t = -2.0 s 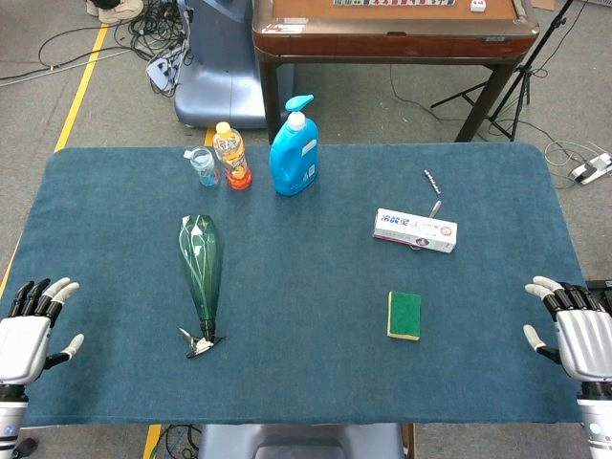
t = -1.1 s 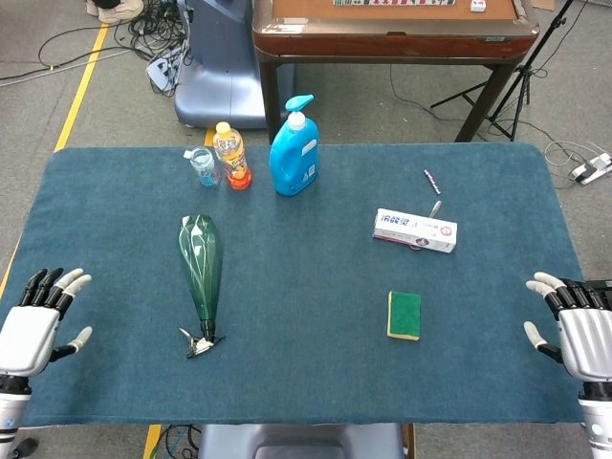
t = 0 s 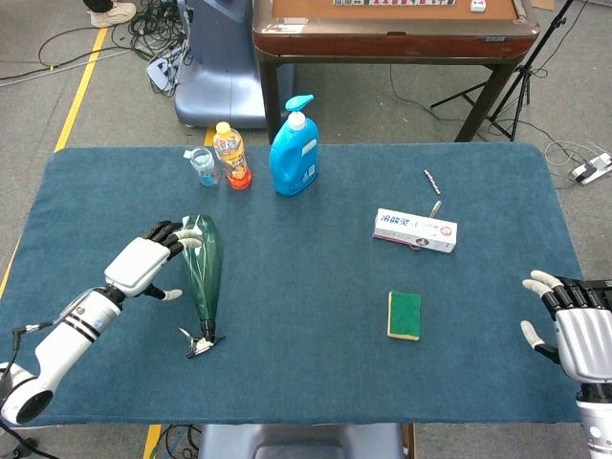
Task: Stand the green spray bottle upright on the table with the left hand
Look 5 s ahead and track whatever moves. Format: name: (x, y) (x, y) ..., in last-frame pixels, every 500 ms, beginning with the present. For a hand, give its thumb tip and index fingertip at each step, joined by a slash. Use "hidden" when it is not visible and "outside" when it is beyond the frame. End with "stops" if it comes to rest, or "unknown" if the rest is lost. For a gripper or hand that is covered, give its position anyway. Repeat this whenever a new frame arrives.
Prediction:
green spray bottle: (202, 277) (202, 277) (203, 278) (205, 275) (198, 265) (196, 263) (196, 263) (196, 263) (196, 263) (198, 268) (194, 263)
left robot hand: (180, 293)/(201, 243) (207, 279)/(219, 233) (217, 269)/(215, 230) (205, 264)/(196, 232) (179, 261)/(167, 227) (203, 265)/(195, 226) (220, 266)/(208, 225) (227, 265)/(210, 228) (226, 270)/(211, 233) (230, 273)/(217, 239) (221, 271)/(219, 234)

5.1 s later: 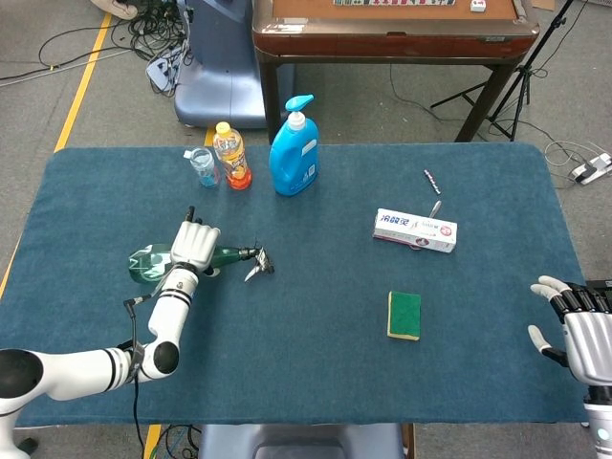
green spray bottle: (193, 261) (218, 250) (223, 246) (222, 241) (218, 242) (212, 249) (208, 250) stops
left robot hand: (218, 271)/(219, 232) (232, 257)/(223, 225) (232, 246)/(220, 215) (230, 241)/(216, 211) (224, 242)/(209, 212) (213, 247)/(203, 216) (206, 246)/(207, 216) (204, 249)/(207, 216) (199, 251)/(202, 215) (178, 250)/(177, 211) (145, 263)/(132, 215)

